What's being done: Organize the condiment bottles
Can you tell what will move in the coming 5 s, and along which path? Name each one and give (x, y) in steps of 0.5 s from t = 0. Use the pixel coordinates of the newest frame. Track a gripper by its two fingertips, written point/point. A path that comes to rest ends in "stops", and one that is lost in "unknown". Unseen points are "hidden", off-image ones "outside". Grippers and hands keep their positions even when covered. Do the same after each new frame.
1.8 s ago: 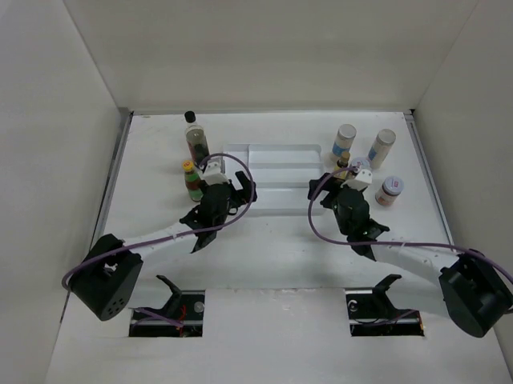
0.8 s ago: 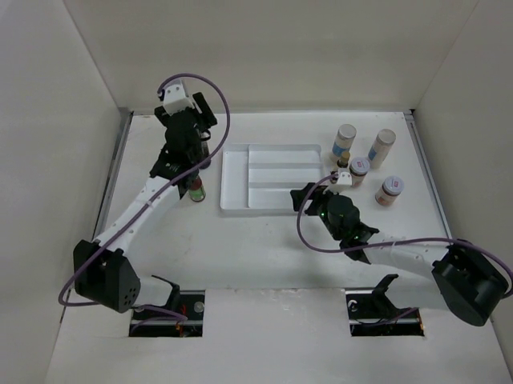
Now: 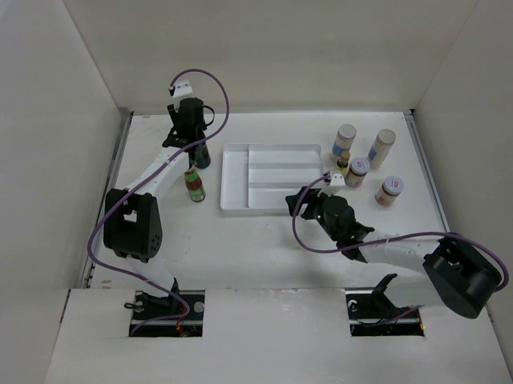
tall dark bottle with black cap: (196, 142) (196, 137) (221, 134) (232, 136) stops
robot's left gripper: (185, 121)/(193, 119) (185, 115)/(193, 113) (209, 102)/(218, 101) (227, 110)/(235, 110) (218, 122)/(243, 120) (176, 127)/(207, 117) (178, 169)/(199, 162) (180, 167)/(190, 164) (216, 150)/(225, 149) (231, 149)/(241, 148) (225, 145)/(236, 144)

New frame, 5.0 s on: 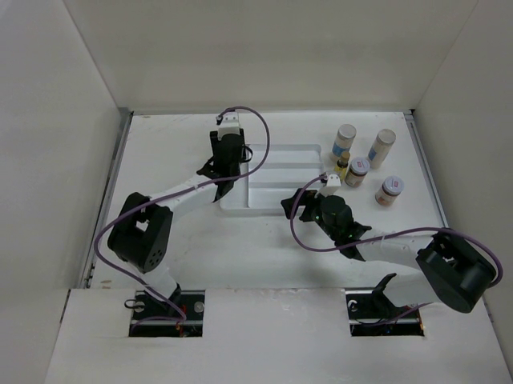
white shaker with blue label: (343, 142) (343, 142) (343, 142) (343, 142) (343, 142) (341, 142) (302, 143) (259, 159) (239, 184) (235, 189) (235, 189)
robot's left gripper: (224, 144)/(236, 143) (215, 138)/(245, 134) (176, 190)/(201, 177) (185, 203)/(206, 190) (188, 202)/(208, 189) (188, 202)/(208, 189) (186, 202)/(207, 188) (179, 206)/(197, 189) stops
robot's right gripper: (282, 201)/(302, 200) (289, 198)/(297, 197) (312, 163)/(323, 165) (368, 129)/(392, 141) (342, 126)/(368, 133) (334, 131)/(356, 136) (337, 114)/(355, 117) (254, 149)/(272, 144) (226, 183)/(242, 175) (226, 178)/(249, 167) (327, 134)/(351, 138)

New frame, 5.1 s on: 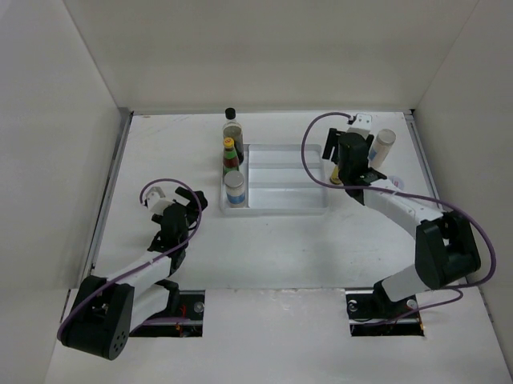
small yellow-label bottle: (341, 168) (341, 168) (328, 156) (286, 151) (262, 148) stops
short jar with white lid: hidden hidden hidden hidden (358, 172) (358, 172) (358, 172) (356, 171) (315, 146) (285, 150) (286, 149)
robot's right gripper: (331, 144)/(354, 147) (337, 152)/(349, 155) (327, 141)/(336, 142) (269, 126)/(277, 125) (255, 137)/(267, 136) (264, 132)/(285, 131) (354, 150)/(379, 161) (352, 160)/(369, 167) (314, 137)/(332, 140) (279, 140)/(297, 140) (280, 138)/(297, 138)

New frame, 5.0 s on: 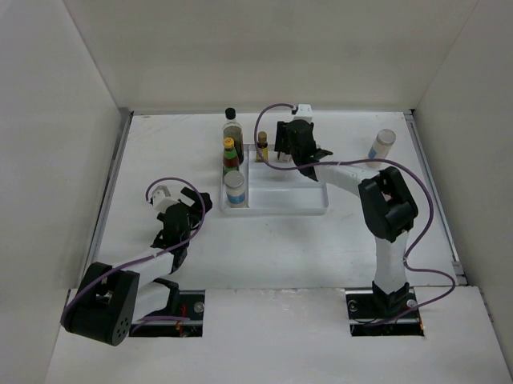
short jar with white lid: (390, 191) (390, 191) hidden hidden hidden hidden (316, 140) (311, 147) stops
robot's right gripper: (280, 138)/(297, 139) (284, 135)/(301, 137) (282, 143)/(304, 145) (362, 147)/(387, 161) (384, 180)/(406, 196) (381, 176)/(397, 187) (316, 128)/(334, 133) (306, 143)/(323, 147) (316, 136)/(338, 142) (389, 119)/(412, 135) (376, 126)/(398, 137)

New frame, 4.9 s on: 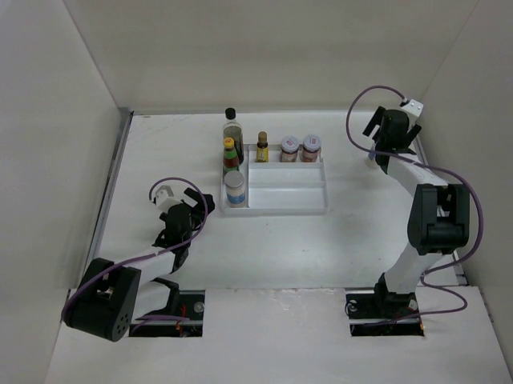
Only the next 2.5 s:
white shaker with blue label: (381, 149) (381, 149) (321, 153) (282, 158) (284, 161) (286, 163)
robot's right gripper: (376, 127)/(399, 139) (379, 136)/(395, 144) (303, 123)/(322, 125) (275, 145)/(293, 144) (277, 156)/(296, 154) (307, 137)/(333, 141)

